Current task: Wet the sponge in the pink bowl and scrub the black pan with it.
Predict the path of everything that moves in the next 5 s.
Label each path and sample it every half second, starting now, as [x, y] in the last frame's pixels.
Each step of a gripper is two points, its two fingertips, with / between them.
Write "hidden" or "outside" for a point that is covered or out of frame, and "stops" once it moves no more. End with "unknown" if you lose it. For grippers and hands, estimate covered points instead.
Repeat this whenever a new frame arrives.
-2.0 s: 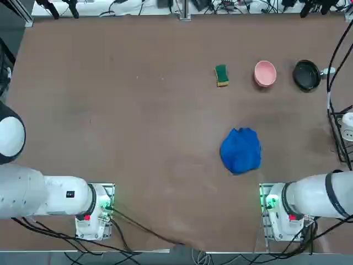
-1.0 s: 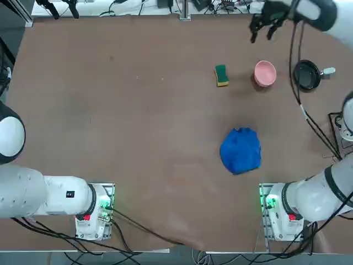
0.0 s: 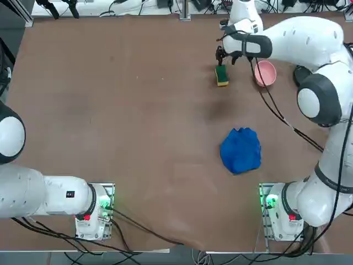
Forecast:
green and yellow sponge: [222, 76] [222, 76] [222, 75] [223, 75] [229, 74] [246, 72] [262, 70] [266, 76] [266, 77] [278, 70] [296, 68]
right gripper: [220, 66]/[232, 65] [216, 72]/[229, 71] [217, 75]/[227, 74] [219, 75]/[226, 74] [226, 73]/[231, 72] [242, 71]/[247, 72] [258, 70]/[263, 71] [262, 74]/[266, 76] [261, 76]/[265, 78] [274, 69]/[278, 71] [293, 67]/[296, 69]

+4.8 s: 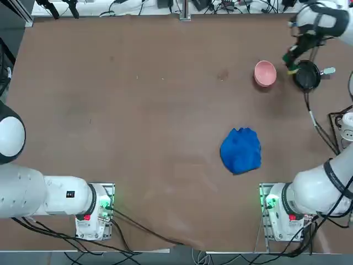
green and yellow sponge: [290, 64] [301, 72] [311, 79] [309, 74] [304, 71] [305, 76] [314, 78] [311, 73] [302, 69] [302, 74] [309, 81]
right gripper: [287, 63]/[291, 66] [299, 71]/[302, 73] [309, 76]/[312, 79] [306, 72]/[309, 74] [301, 69]/[305, 71] [303, 74]/[307, 76] [311, 77]/[314, 78] [308, 72]/[312, 74] [299, 67]/[303, 69] [299, 73]/[303, 74] [306, 79]/[311, 81]

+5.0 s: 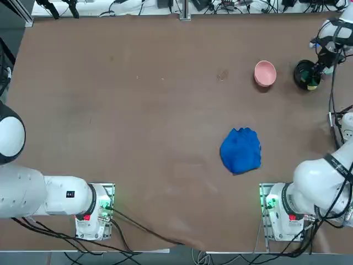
green and yellow sponge: [309, 81] [315, 78] [309, 75] [303, 71] [293, 66] [280, 58] [266, 51] [251, 57] [236, 68] [224, 76] [224, 76]
right gripper: [306, 79]/[311, 81] [312, 78]/[316, 79] [306, 74]/[310, 75] [300, 70]/[305, 71] [290, 65]/[295, 66] [277, 58]/[282, 58] [264, 50]/[268, 50] [249, 57]/[253, 57] [233, 68]/[238, 67] [221, 74]/[228, 73] [222, 68]/[232, 67]

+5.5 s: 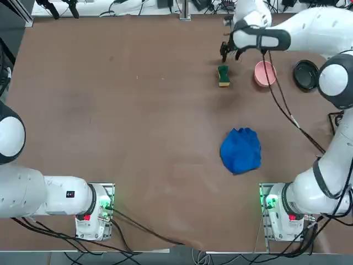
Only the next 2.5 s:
right gripper: [223, 62]/[237, 60] [240, 40]/[255, 37] [253, 28]/[269, 23] [274, 18]/[291, 13] [288, 15]/[307, 12] [297, 16]/[316, 15]

